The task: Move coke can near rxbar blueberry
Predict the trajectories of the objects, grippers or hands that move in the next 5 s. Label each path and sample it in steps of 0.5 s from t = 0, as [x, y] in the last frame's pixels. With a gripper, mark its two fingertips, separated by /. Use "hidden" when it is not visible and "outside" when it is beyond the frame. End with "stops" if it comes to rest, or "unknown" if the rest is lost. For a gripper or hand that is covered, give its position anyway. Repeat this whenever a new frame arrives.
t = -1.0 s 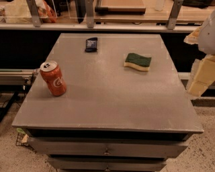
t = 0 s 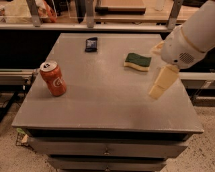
red coke can: [53, 79] [53, 79] [53, 79] [53, 79] [53, 79] [53, 79] [53, 79] [55, 77] [59, 72] [68, 65] [68, 65]
robot gripper with yellow fingers: [151, 97]/[151, 51] [113, 93]/[121, 49] [97, 91]/[109, 46] [89, 89]/[103, 45] [71, 90]/[88, 48] [53, 90]/[73, 51] [43, 92]/[66, 56] [44, 86]/[62, 60] [52, 75]/[61, 62] [62, 69]/[70, 55] [61, 69]/[70, 55]

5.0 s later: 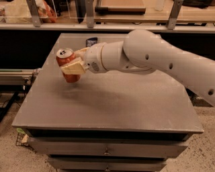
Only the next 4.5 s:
red coke can: [68, 65] [77, 53] [85, 40] [96, 31] [108, 29] [106, 32] [106, 34] [107, 35] [106, 38] [106, 38]
robot gripper with yellow fingers: [61, 69]/[70, 55] [70, 56]/[78, 43] [79, 43]/[86, 31] [89, 34]/[96, 23] [101, 30]/[108, 21] [100, 32]/[106, 25] [100, 34]/[107, 27] [99, 37]/[108, 27] [94, 42]/[109, 25] [106, 43]/[122, 25]

